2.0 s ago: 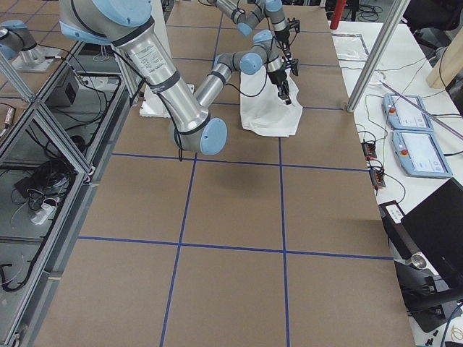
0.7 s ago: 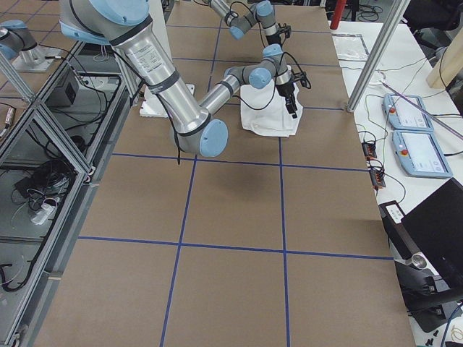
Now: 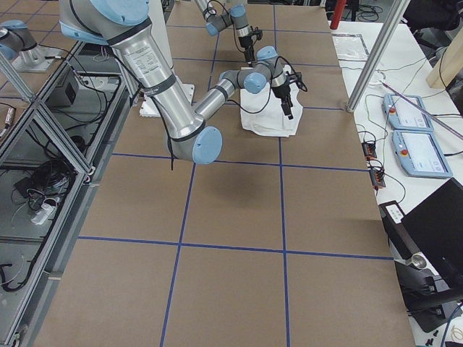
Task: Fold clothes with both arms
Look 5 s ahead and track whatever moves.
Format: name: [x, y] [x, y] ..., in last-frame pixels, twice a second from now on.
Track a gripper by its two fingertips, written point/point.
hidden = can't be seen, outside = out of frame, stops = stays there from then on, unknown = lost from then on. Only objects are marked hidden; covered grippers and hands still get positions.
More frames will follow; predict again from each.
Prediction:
white folded garment: [270, 103] [270, 103] [270, 103] [271, 101] [278, 91] [285, 81] [289, 79] [292, 81] stops
robot's left gripper: [255, 62]/[252, 68] [246, 69]/[243, 74] [243, 73]/[243, 74] [246, 69]/[246, 70] [267, 52]/[267, 52] [300, 50]/[300, 50] [316, 51]/[316, 51] [308, 44]/[306, 51] [304, 42]/[302, 49] stops
robot's right gripper: [291, 108]/[291, 119] [291, 108]/[291, 119] [291, 108]/[291, 119] [291, 108]/[291, 119] [290, 108]/[290, 119] [287, 107]/[287, 118] [283, 105]/[283, 116] [284, 95]/[283, 107] [284, 90]/[283, 100] [284, 95]/[283, 103] [283, 99]/[283, 105]

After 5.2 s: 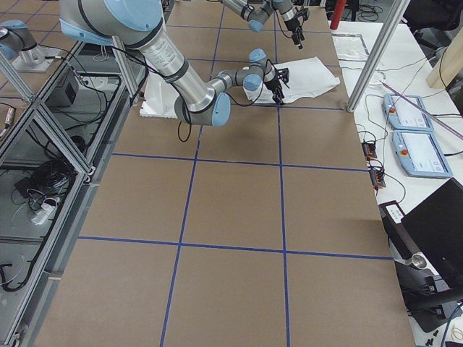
white folded garment: [292, 82] [289, 84] [287, 87] [282, 91] [276, 96] [269, 101] stops
robot's right gripper: [283, 99]/[282, 105] [283, 101]/[283, 102] [280, 98]/[280, 98] [260, 103]/[260, 104] [250, 105]/[250, 110] [262, 94]/[262, 104] [274, 95]/[275, 103] [272, 105]/[274, 111] [272, 108]/[274, 114] stops

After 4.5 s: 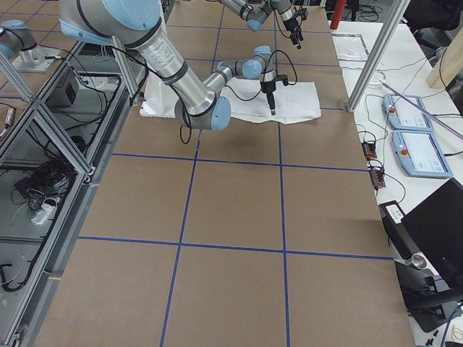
robot's right gripper: [272, 109]/[273, 115] [271, 111]/[273, 117] [272, 114]/[274, 119] [269, 127]/[272, 132] [270, 120]/[273, 126] [265, 98]/[267, 106] [243, 92]/[246, 100] [232, 98]/[235, 104] [232, 101]/[234, 105] [233, 106]/[233, 106] [230, 111]/[230, 111]

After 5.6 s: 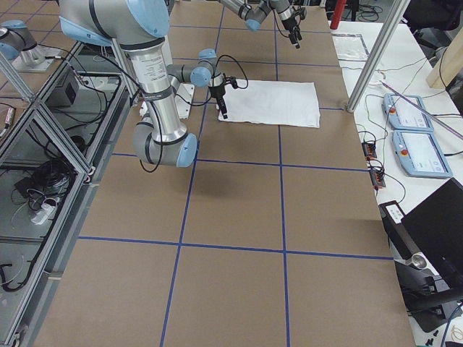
robot's left gripper: [301, 41]/[299, 49] [293, 41]/[291, 46] [261, 48]/[259, 51] [238, 70]/[238, 73] [233, 79]/[234, 82] stops
robot's right gripper: [225, 115]/[226, 119] [231, 98]/[233, 108] [229, 95]/[227, 109] [226, 96]/[222, 111] [226, 96]/[222, 111] [226, 96]/[222, 111] [225, 96]/[221, 111] [224, 101]/[217, 112] [223, 108]/[216, 118] [226, 106]/[219, 116] [228, 108]/[220, 118]

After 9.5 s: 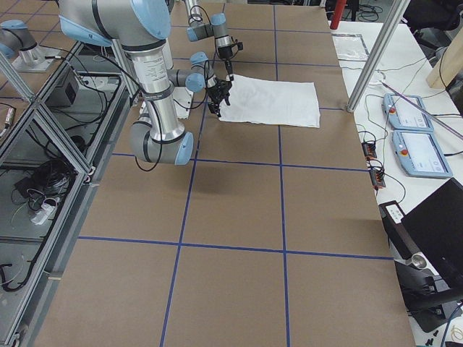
white folded garment: [269, 102] [269, 102] [270, 102] [267, 100] [260, 96] [256, 94] [256, 95] [257, 95] [257, 96] stops
robot's left gripper: [233, 82]/[233, 82] [233, 82]/[233, 82] [233, 82]/[233, 82] [233, 82]/[233, 82] [230, 76]/[230, 76] [219, 54]/[219, 54] [231, 56]/[231, 56] [254, 62]/[254, 62] [265, 74]/[265, 74] [269, 74]/[269, 75] [275, 62]/[274, 67]
robot's right gripper: [229, 106]/[221, 117] [229, 106]/[221, 116] [229, 107]/[223, 113] [227, 109]/[226, 109] [228, 100]/[227, 100] [217, 85]/[217, 85] [225, 79]/[225, 80] [250, 81]/[250, 82] [265, 88]/[265, 88] [269, 90]/[267, 94] [269, 80]/[264, 91]

